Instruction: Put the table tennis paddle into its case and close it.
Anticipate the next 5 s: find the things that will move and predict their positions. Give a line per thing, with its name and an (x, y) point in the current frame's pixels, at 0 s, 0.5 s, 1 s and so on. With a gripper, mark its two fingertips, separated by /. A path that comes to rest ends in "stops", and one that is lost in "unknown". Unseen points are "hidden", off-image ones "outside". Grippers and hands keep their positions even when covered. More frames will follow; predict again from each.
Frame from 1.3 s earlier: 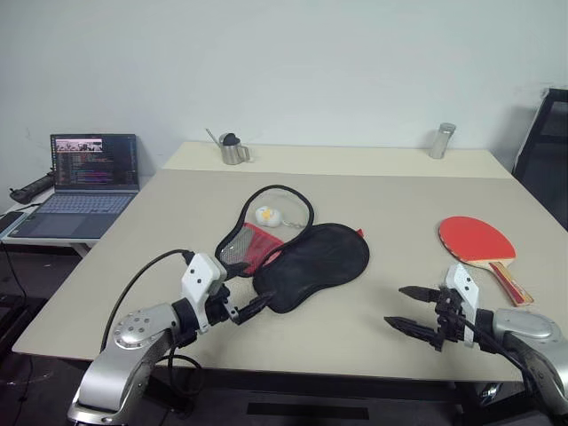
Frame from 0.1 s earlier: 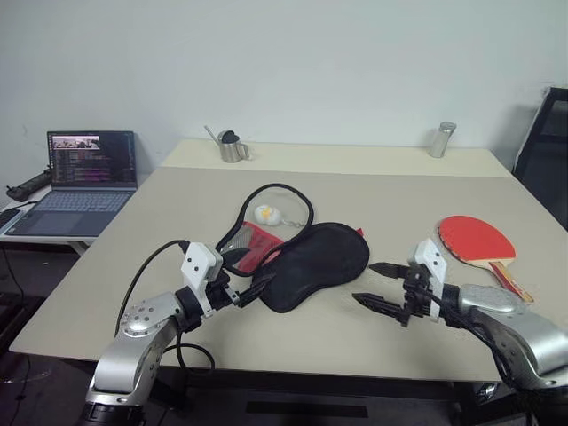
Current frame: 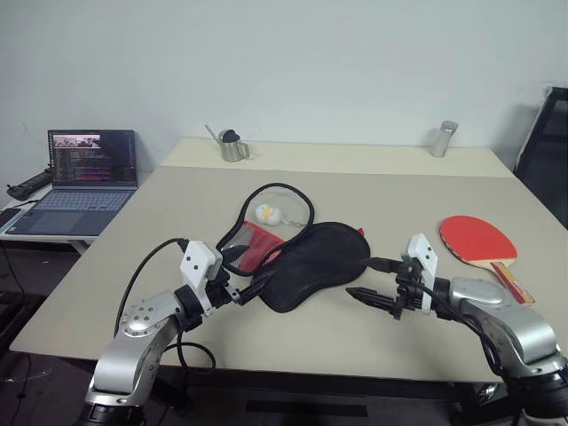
red table tennis paddle: (482, 249) (482, 249) (482, 249) (482, 249) (477, 245) (477, 244) (476, 244) (472, 242) (468, 241) stops
red and black paddle case: (292, 249) (292, 249) (292, 249) (292, 249) (288, 248) (287, 248) (286, 247) (284, 247) (281, 246) (296, 244) (311, 240)
white duck keychain: (270, 215) (270, 215) (270, 215) (270, 215) (264, 214) (263, 214) (262, 214) (259, 214) (256, 215) (265, 215) (273, 216)
left gripper: (249, 246)/(274, 272) (248, 243)/(273, 269) (247, 240)/(272, 266) (246, 238)/(272, 264) (248, 239)/(273, 265) (245, 230)/(268, 259) (243, 223)/(264, 253) (242, 225)/(263, 255) (242, 227)/(262, 257) (242, 234)/(263, 265) (250, 239)/(270, 271)
right gripper: (360, 261)/(345, 289) (358, 261)/(343, 289) (356, 262)/(341, 289) (354, 262)/(339, 289) (355, 263)/(339, 290) (359, 264)/(338, 280) (358, 261)/(335, 266) (336, 264)/(320, 265) (313, 266)/(306, 264) (340, 256)/(335, 254) (359, 241)/(355, 239)

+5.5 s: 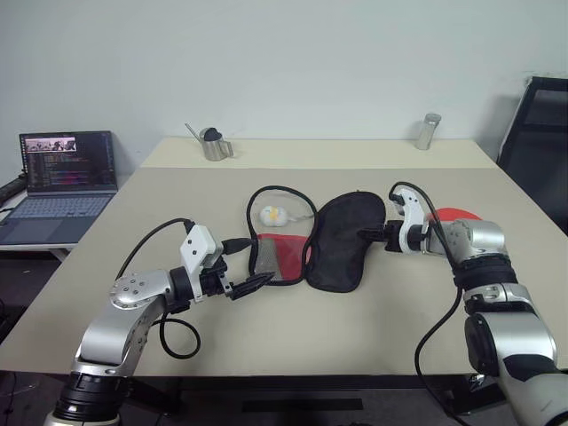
red and black paddle case: (315, 240) (314, 242) (314, 242) (314, 242) (314, 242) (314, 242) (314, 241) (320, 241) (329, 241) stops
left gripper: (255, 241)/(275, 273) (255, 241)/(275, 273) (255, 239)/(275, 271) (255, 237)/(274, 270) (255, 235)/(274, 268) (255, 235)/(274, 267) (255, 235)/(274, 267) (254, 235)/(274, 268) (256, 236)/(275, 268) (258, 237)/(277, 269) (274, 230)/(292, 263)
right gripper: (360, 235)/(357, 233) (389, 249)/(384, 246) (364, 264)/(355, 260) (362, 263)/(345, 262) (365, 264)/(344, 266) (368, 265)/(345, 269) (355, 268)/(342, 267) (364, 265)/(359, 262) (385, 257)/(381, 255) (407, 237)/(392, 239) (452, 232)/(427, 236)

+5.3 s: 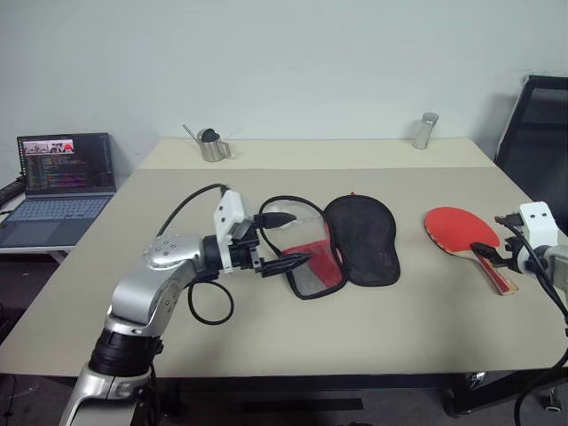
red table tennis paddle: (468, 241) (468, 241) (459, 239) (443, 223) (412, 204) (382, 216) (364, 225) stops
left gripper: (296, 217)/(313, 254) (334, 210)/(350, 249) (320, 213)/(336, 252) (299, 216)/(316, 253) (286, 218)/(304, 253) (282, 219)/(301, 254) (281, 220)/(300, 255) (282, 221)/(301, 255) (282, 221)/(302, 256) (263, 226)/(284, 257) (238, 233)/(261, 260)
right gripper: (499, 241)/(470, 245) (488, 255)/(463, 263) (477, 257)/(459, 261) (457, 244)/(446, 247) (425, 228)/(413, 230) (396, 239)/(384, 242) (377, 247)/(366, 250) (374, 246)/(362, 249) (377, 243)/(356, 248) (381, 230)/(353, 239) (381, 216)/(352, 229)

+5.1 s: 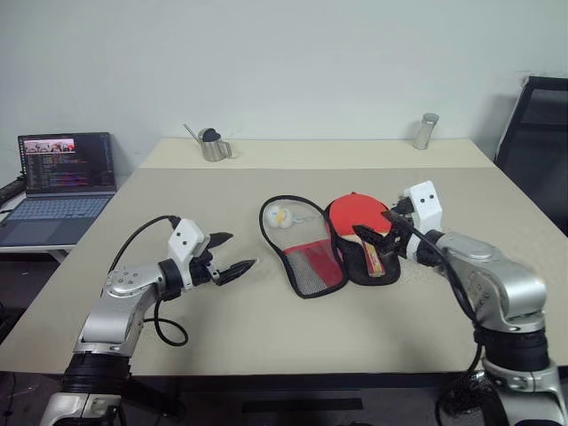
red table tennis paddle: (362, 226) (362, 226) (363, 226) (368, 225) (372, 225) (370, 225) (369, 225) (368, 225) (369, 224) (361, 223) (351, 223)
red and black paddle case: (330, 243) (330, 243) (333, 242) (349, 235) (365, 229) (373, 231) (372, 236) (370, 235) (371, 236) (362, 234) (353, 231)
left gripper: (233, 234)/(257, 260) (246, 235)/(264, 261) (266, 231)/(281, 257) (303, 218)/(317, 247) (341, 205)/(353, 237) (371, 208)/(386, 240) (352, 203)/(367, 234) (307, 188)/(320, 220) (290, 189)/(304, 222) (286, 188)/(300, 221) (283, 193)/(297, 225)
right gripper: (382, 213)/(352, 227) (380, 217)/(360, 242) (382, 227)/(365, 258) (390, 228)/(373, 259) (399, 228)/(382, 260) (410, 235)/(392, 268) (415, 235)/(392, 260) (417, 232)/(390, 241) (411, 236)/(386, 240) (395, 241)/(374, 242) (372, 241)/(364, 239)

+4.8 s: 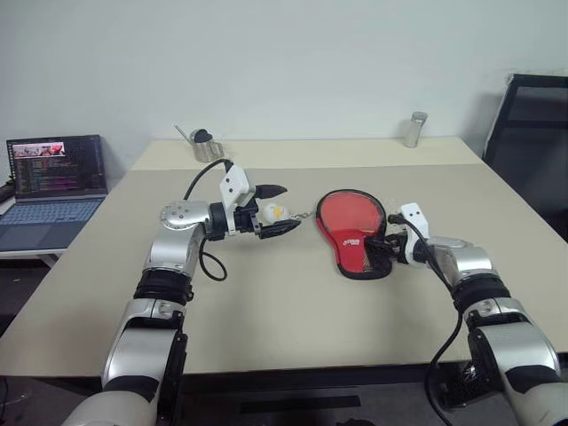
red table tennis paddle: (353, 223) (348, 223) (319, 237) (300, 260) (301, 271) (305, 277) (305, 279) stops
red and black paddle case: (355, 233) (351, 230) (320, 247) (302, 271) (303, 284) (307, 291) (307, 292) (308, 293) stops
white duck keychain: (277, 213) (272, 215) (270, 216) (261, 220) (262, 222) (264, 223) stops
left gripper: (288, 189)/(302, 222) (277, 199)/(290, 231) (259, 254)/(266, 288) (257, 273)/(262, 311) (254, 280)/(256, 319) stops
right gripper: (375, 241)/(366, 239) (367, 241)/(362, 239) (332, 261)/(327, 258) (315, 282)/(310, 279) (321, 294)/(316, 291) (332, 301)/(326, 299) (333, 301)/(326, 297) (343, 309)/(323, 313) (350, 296)/(324, 304) (344, 300)/(330, 304) (337, 312)/(330, 313)

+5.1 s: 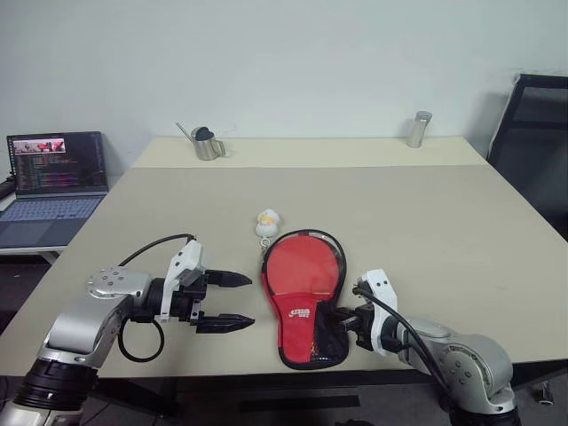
left gripper: (253, 282)/(256, 321) (253, 283)/(255, 322) (255, 278)/(261, 316) (250, 252)/(263, 283) (246, 218)/(267, 241) (265, 211)/(287, 228) (275, 221)/(294, 235) (272, 222)/(289, 233) (266, 225)/(280, 230) (259, 226)/(272, 228) (262, 229)/(273, 234)
right gripper: (335, 314)/(329, 315) (326, 320)/(319, 319) (344, 301)/(323, 309) (340, 269)/(314, 285) (313, 259)/(287, 275) (310, 261)/(282, 276) (313, 259)/(286, 273) (318, 260)/(290, 273) (322, 257)/(294, 271) (309, 264)/(282, 281) (297, 273)/(270, 290)

